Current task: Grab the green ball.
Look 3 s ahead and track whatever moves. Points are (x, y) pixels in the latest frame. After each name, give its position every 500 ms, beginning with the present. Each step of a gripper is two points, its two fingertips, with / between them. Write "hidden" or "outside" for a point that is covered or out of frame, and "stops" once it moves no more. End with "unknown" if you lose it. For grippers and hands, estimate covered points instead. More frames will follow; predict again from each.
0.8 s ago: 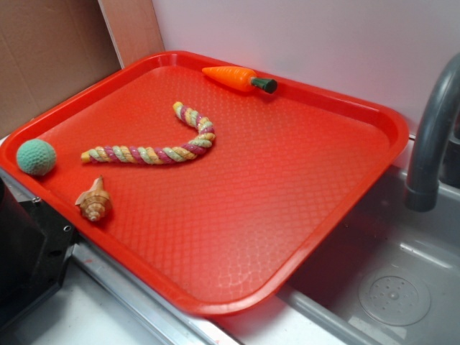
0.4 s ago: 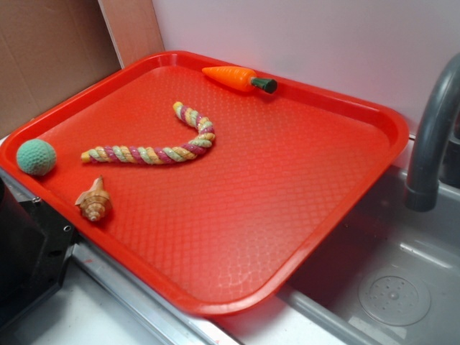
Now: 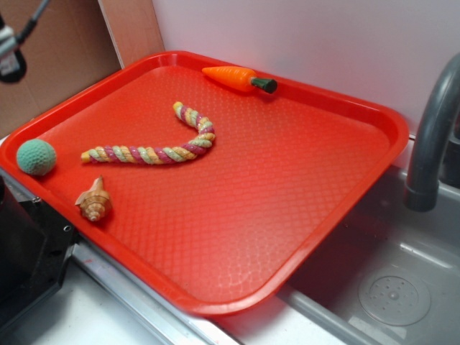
robot's right gripper: outside/(24, 69) (5, 99)/(29, 117) (28, 145)/(49, 163) (44, 161)/(57, 173) outside/(9, 104) (22, 4)/(43, 8) outside

